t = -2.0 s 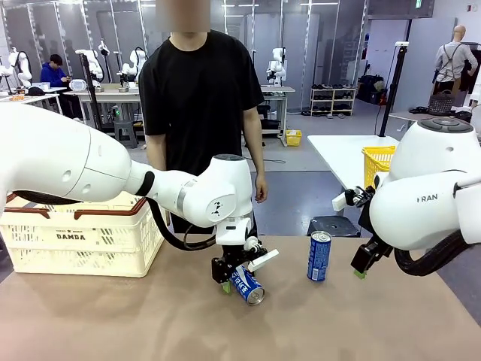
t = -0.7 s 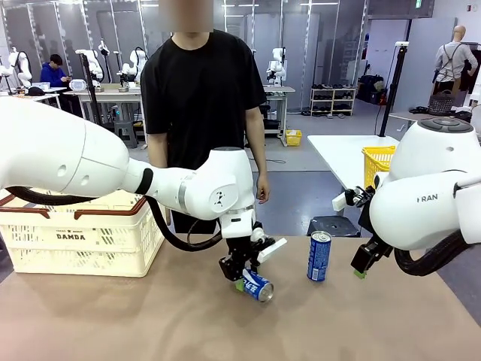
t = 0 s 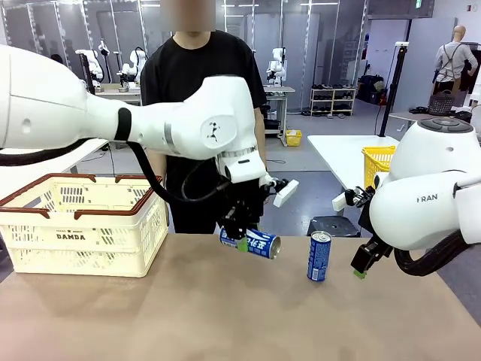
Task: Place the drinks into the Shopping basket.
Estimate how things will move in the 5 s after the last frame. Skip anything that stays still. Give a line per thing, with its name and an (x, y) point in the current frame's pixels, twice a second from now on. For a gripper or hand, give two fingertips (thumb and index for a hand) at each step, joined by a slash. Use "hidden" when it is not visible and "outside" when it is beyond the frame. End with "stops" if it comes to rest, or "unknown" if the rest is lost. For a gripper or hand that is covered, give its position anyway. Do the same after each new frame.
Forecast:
blue drink can: (250, 241) (244, 235) (244, 238) (209, 203) (169, 179) (152, 170) (151, 171) (129, 172) (120, 180) (121, 194) (120, 204)
hand on the left: (168, 222)/(165, 226) (165, 222)/(162, 226) (165, 222)/(162, 226) (169, 223)/(167, 227) (168, 221)/(165, 226) (169, 221)/(165, 225) (172, 222)/(168, 225) (180, 221)/(175, 224) (201, 220)/(195, 223) (217, 219)/(211, 222) (220, 216)/(215, 219)
hand on the right: (259, 200)/(263, 204) (256, 198)/(260, 202) (256, 199)/(260, 203) (259, 200)/(262, 205) (255, 199)/(258, 203) (254, 198)/(257, 202) (255, 198)/(258, 202) (262, 197)/(265, 201) (283, 199)/(286, 203) (298, 205)/(301, 209) (303, 207)/(306, 212)
robot's left gripper: (246, 250)/(257, 238) (240, 241)/(251, 228) (240, 243)/(250, 231) (206, 209)/(215, 198) (163, 182)/(169, 171) (143, 175)/(150, 165) (149, 178)/(155, 168) (130, 179)/(136, 168) (119, 185)/(125, 176) (119, 198)/(126, 190) (118, 209)/(126, 201)

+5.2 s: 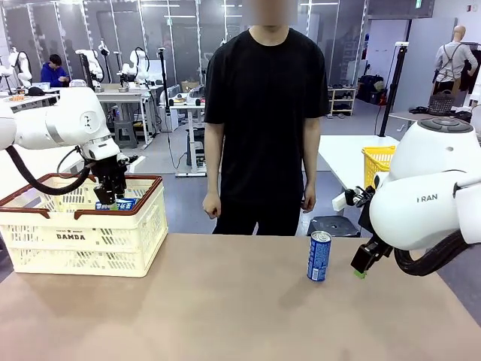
blue drink can: (119, 208) (119, 221) (120, 231) (121, 237) (118, 240) stops
hand on the left: (218, 214)/(213, 217) (202, 207)/(197, 209) outside outside outside outside outside outside outside outside outside
hand on the right: (303, 208)/(305, 212) (291, 206)/(293, 210) outside outside outside outside outside outside outside outside outside
robot's left gripper: (116, 212)/(124, 204) (114, 221)/(122, 213) (115, 225)/(124, 217) (118, 235)/(126, 226) (116, 235)/(124, 227) (115, 239)/(124, 230) (113, 236)/(128, 222) (114, 229)/(129, 213) (113, 225)/(127, 209) stops

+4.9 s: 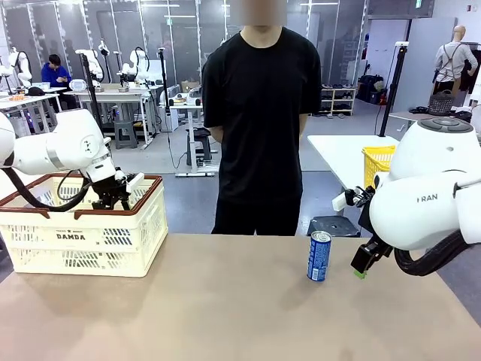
robot's left gripper: (113, 226)/(128, 210) (116, 193)/(133, 175) (126, 198)/(150, 180) (124, 215)/(152, 198) (113, 229)/(144, 213) (100, 258)/(126, 234) (101, 263)/(121, 237) (104, 265)/(125, 239) stops
robot's right gripper: (384, 255)/(360, 275) (384, 255)/(360, 275) (384, 255)/(360, 275) (384, 255)/(360, 275) (384, 255)/(360, 275) (384, 255)/(360, 275) (384, 255)/(360, 275) (365, 241)/(347, 262) (342, 219)/(326, 237) (335, 216)/(320, 232) (332, 220)/(318, 235)

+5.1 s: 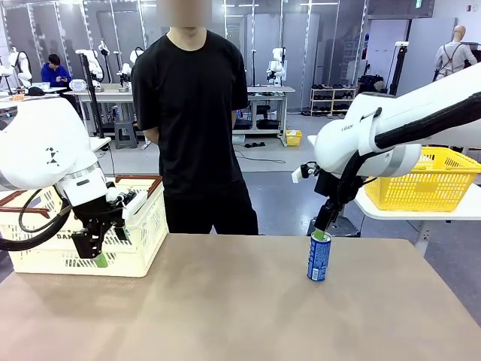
robot's right gripper: (331, 221)/(318, 236) (328, 228)/(316, 244) (323, 236)/(312, 251) (324, 242)/(314, 256) (323, 244)/(315, 255) (312, 236)/(302, 248) (272, 247)/(261, 262) (282, 243)/(272, 259) (300, 218)/(290, 233) (327, 210)/(314, 227) (331, 213)/(316, 231)

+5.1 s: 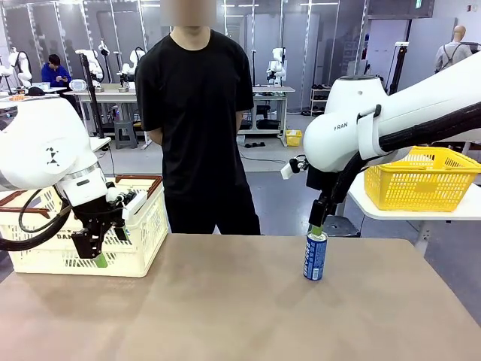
blue drink can: (315, 256) (315, 256) (315, 256) (315, 256) (315, 256) (315, 255) (314, 253) (305, 245) (292, 235) (263, 249) (237, 266)
robot's right gripper: (331, 214)/(316, 232) (327, 218)/(314, 234) (324, 228)/(311, 243) (323, 236)/(309, 250) (322, 240)/(310, 252) (321, 244)/(313, 253) (318, 247)/(314, 251) (314, 223)/(304, 232) (303, 215)/(292, 227) (260, 240)/(251, 255) (238, 256)/(230, 270)

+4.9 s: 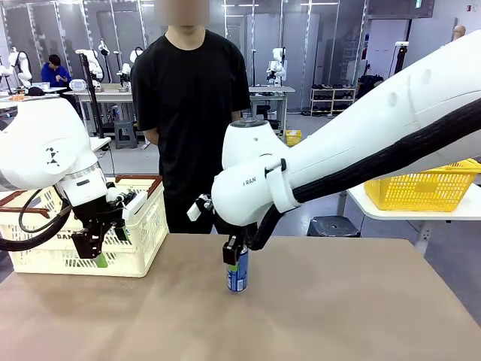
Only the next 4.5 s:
robot's left gripper: (103, 266)/(124, 240) (103, 266)/(124, 240) (103, 266)/(124, 240) (103, 266)/(124, 240) (103, 266)/(124, 240) (103, 266)/(124, 240) (103, 266)/(124, 240) (131, 266)/(153, 239) (187, 247)/(209, 220) (221, 241)/(241, 219)
robot's right gripper: (240, 253)/(232, 268) (235, 257)/(227, 273) (239, 253)/(228, 277) (239, 240)/(229, 266) (262, 215)/(254, 242) (348, 211)/(343, 237) (370, 222)/(365, 246) stops

